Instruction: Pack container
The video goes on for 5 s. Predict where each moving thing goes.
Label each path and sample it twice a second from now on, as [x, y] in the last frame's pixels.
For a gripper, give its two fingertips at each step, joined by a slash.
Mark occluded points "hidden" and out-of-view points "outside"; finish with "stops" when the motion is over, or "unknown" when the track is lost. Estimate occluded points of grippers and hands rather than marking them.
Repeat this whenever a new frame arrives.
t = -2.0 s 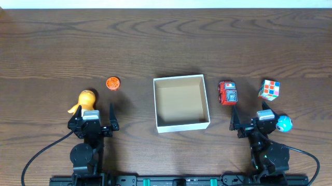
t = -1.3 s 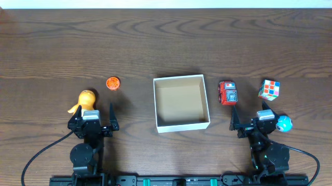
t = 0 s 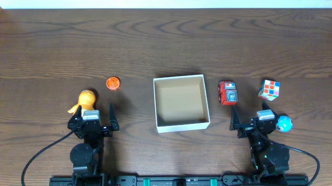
left gripper: [79, 105]/[112, 103] [79, 105]/[112, 103] [79, 105]/[112, 103] [79, 105]/[112, 103] [79, 105]/[112, 103] [79, 105]/[112, 103] [78, 107]/[111, 104] [73, 115]/[110, 111] [69, 122]/[110, 116] stops
right gripper: [233, 105]/[263, 101] [233, 105]/[263, 101] [233, 105]/[263, 101] [233, 105]/[263, 101] [233, 105]/[263, 101] [233, 105]/[263, 101] [235, 106]/[266, 102] [240, 107]/[278, 107] [247, 103]/[289, 108] [263, 80]/[296, 91] [266, 75]/[292, 87]

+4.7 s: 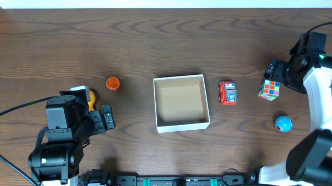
multicoloured puzzle cube: [269, 90] [269, 90] [269, 90] [268, 87] [239, 86] [191, 87] hidden hidden [187, 94] stops
right gripper: [269, 70]/[299, 84] [265, 79]/[287, 89] [262, 85]/[278, 93] [262, 81]/[277, 90] [233, 84]/[249, 88] [186, 90]/[203, 86] [182, 92]/[199, 89] [179, 93]/[197, 90] [188, 87]/[212, 86] [226, 75]/[261, 81] [225, 79]/[257, 84]

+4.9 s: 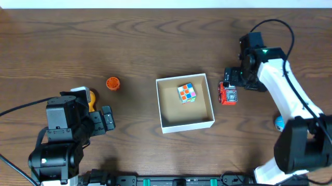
red toy truck: [228, 93] [228, 93] [231, 94] [231, 94] [235, 85] [187, 87] [172, 95] [171, 98] [179, 92] [184, 92] [185, 92]
right gripper: [226, 78]/[259, 83] [218, 87]/[250, 88] [224, 87]/[240, 88] [224, 87]/[240, 88] [227, 80]/[245, 81] [184, 94]/[199, 85] [168, 102]/[182, 93] [166, 102]/[180, 95] [173, 94]/[189, 88] [177, 91]/[193, 88] [176, 91]/[193, 87]

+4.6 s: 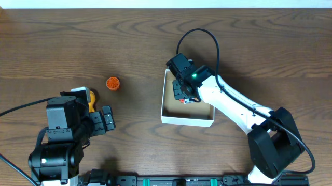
right gripper: [177, 91]/[193, 88] [176, 90]/[193, 87] [174, 89]/[194, 84] [173, 89]/[196, 82] [170, 92]/[194, 83] [168, 95]/[188, 87] [170, 93]/[184, 88] [170, 92]/[183, 88] [180, 86]/[193, 81] [180, 83]/[193, 79] [173, 86]/[186, 81]

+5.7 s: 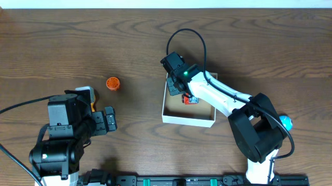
white cardboard box: [190, 98] [193, 98] [193, 98] [193, 98] [193, 98] [193, 98] [191, 102] [190, 104] [188, 104] [184, 107] [182, 110]
multicoloured puzzle cube: hidden hidden hidden [211, 88] [211, 88] [211, 88] [208, 92] [207, 94] [205, 96] [202, 97] [199, 99]
red toy truck: [190, 92] [194, 92] [194, 92] [194, 92] [194, 92] [194, 92] [192, 97] [190, 98] [188, 99] [185, 101] [182, 104]
left gripper: [71, 123]/[113, 118] [71, 123]/[113, 118] [77, 123]/[119, 121] [83, 123]/[125, 124] [103, 117]/[142, 129] [131, 108]/[163, 128] [138, 105]/[168, 126] [138, 105]/[169, 126] [129, 105]/[162, 123] [116, 103]/[153, 119] [111, 102]/[148, 116]
right gripper: [171, 89]/[182, 85] [174, 86]/[184, 85] [185, 75]/[195, 75] [196, 64]/[206, 64] [204, 59]/[214, 59] [201, 66]/[211, 65] [197, 72]/[206, 70] [194, 75]/[202, 71] [190, 75]/[198, 71] [181, 77]/[189, 73] [177, 80]/[185, 75]

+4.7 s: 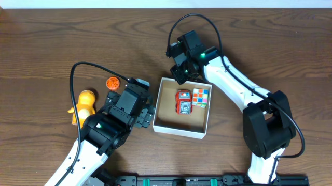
red toy truck: [184, 102] [182, 105] [182, 105] [182, 105] [182, 105] [182, 105] [181, 105] [181, 106] stops
left gripper: [111, 102]/[148, 117] [110, 102]/[148, 116] [110, 102]/[148, 116] [110, 102]/[148, 116] [101, 102]/[140, 112] [85, 102]/[128, 105] [76, 102]/[120, 101] stops
right gripper: [177, 79]/[185, 74] [177, 81]/[185, 76] [189, 94]/[197, 89] [186, 114]/[194, 109] [183, 120]/[190, 115] [182, 121]/[190, 116] [181, 122]/[189, 117] [180, 122]/[187, 117] [178, 122]/[185, 117] [176, 115]/[183, 110] [170, 109]/[178, 104]

